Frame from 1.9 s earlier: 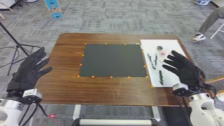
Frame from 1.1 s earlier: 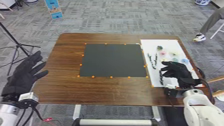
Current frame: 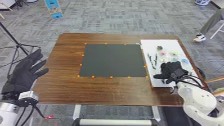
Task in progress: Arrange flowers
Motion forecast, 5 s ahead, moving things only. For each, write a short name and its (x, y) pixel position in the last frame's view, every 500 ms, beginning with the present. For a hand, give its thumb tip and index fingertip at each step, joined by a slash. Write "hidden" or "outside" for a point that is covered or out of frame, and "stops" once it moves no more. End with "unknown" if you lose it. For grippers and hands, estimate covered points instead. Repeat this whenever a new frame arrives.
left black-gloved robot hand: (48, 70)/(46, 61) (48, 70)/(46, 61) (49, 70)/(47, 61) (48, 69)/(46, 60) (48, 69)/(46, 60) (45, 68)/(43, 59) (46, 67)/(44, 57) (49, 65)/(46, 55) (53, 62)/(50, 52) (57, 58)/(55, 48) (64, 51)/(60, 40)
right black-gloved robot hand: (153, 76)/(162, 66) (157, 79)/(165, 68) (159, 78)/(165, 69) (158, 78)/(160, 71) (159, 78)/(161, 72) (154, 67)/(156, 61) (130, 56)/(133, 50) (111, 54)/(114, 47) (104, 61)/(107, 55) (98, 64)/(101, 58) (96, 63)/(99, 56)

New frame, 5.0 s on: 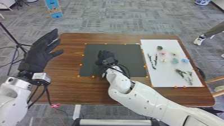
left black-gloved robot hand: (64, 51)/(60, 40) (69, 49)/(66, 38) (72, 48)/(70, 38) (72, 47)/(72, 39) (67, 49)/(68, 42) (63, 51)/(63, 43) (62, 51)/(62, 43) (62, 51)/(61, 42) (61, 51)/(61, 42) stops
right black-gloved robot hand: (96, 63)/(99, 56) (93, 63)/(96, 56) (90, 64)/(93, 58) (89, 66)/(92, 59) (88, 66)/(88, 58) (87, 73)/(80, 71) (89, 73)/(83, 72) (91, 73)/(87, 73) (92, 73)/(89, 74) stops

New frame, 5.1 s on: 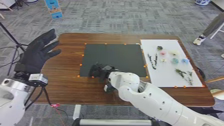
bushy green branched sprig: (185, 76) (185, 76) (185, 76) hidden (185, 76) (185, 76) (173, 73) (153, 67) (135, 61) (123, 59) (114, 63)
left black-gloved robot hand: (61, 51)/(59, 42) (60, 51)/(58, 42) (60, 52)/(58, 42) (58, 55)/(56, 46) (57, 57)/(55, 48) (56, 57)/(54, 48) (54, 58)/(52, 49) (52, 60)/(50, 51) (50, 62)/(49, 52) (51, 62)/(50, 52) (52, 62)/(51, 53)
right black-gloved robot hand: (92, 73)/(89, 75) (92, 73)/(89, 75) (95, 75)/(84, 68) (147, 73)/(141, 57) (177, 72)/(180, 61) (184, 77)/(192, 73) (173, 78)/(180, 73) (154, 71)/(159, 65) (137, 65)/(140, 59) (125, 62)/(128, 57) (116, 65)/(119, 60)

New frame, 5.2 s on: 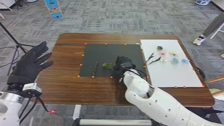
right black-gloved robot hand: (113, 68)/(117, 63) (107, 69)/(114, 64) (111, 61)/(117, 57) (119, 70)/(112, 62) (119, 72)/(113, 70) (126, 69)/(126, 68) (141, 61)/(150, 57) (148, 61)/(153, 56) (146, 64)/(141, 60) (149, 66)/(144, 65) (152, 67)/(149, 64)

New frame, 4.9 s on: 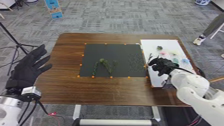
thin dark forked stem: (152, 60) (152, 60) (152, 60) hidden (148, 59) (149, 59) (149, 58) (149, 58) (149, 58) (149, 58) (146, 61)
right black-gloved robot hand: (153, 68)/(148, 65) (147, 65)/(155, 60) (147, 61)/(155, 55) (146, 63)/(149, 55) (146, 65)/(147, 56) (147, 66)/(151, 56) (150, 65)/(157, 55) (149, 65)/(156, 56) (151, 64)/(154, 56) (151, 63)/(153, 57) (145, 67)/(146, 60)

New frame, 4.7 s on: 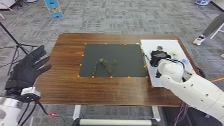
thin dark forked stem: (149, 58) (144, 63) (133, 66) (127, 67) (125, 67) (126, 66) (128, 65) (128, 63) (127, 64) (127, 65) (128, 67)
right black-gloved robot hand: (150, 63)/(152, 57) (142, 69)/(143, 62) (134, 72)/(135, 64) (127, 73)/(128, 65) (124, 73)/(125, 65) (124, 72)/(125, 64) (124, 71)/(125, 64) (124, 71)/(126, 63) (128, 71)/(125, 67) (129, 74)/(125, 74) (130, 74)/(126, 75)

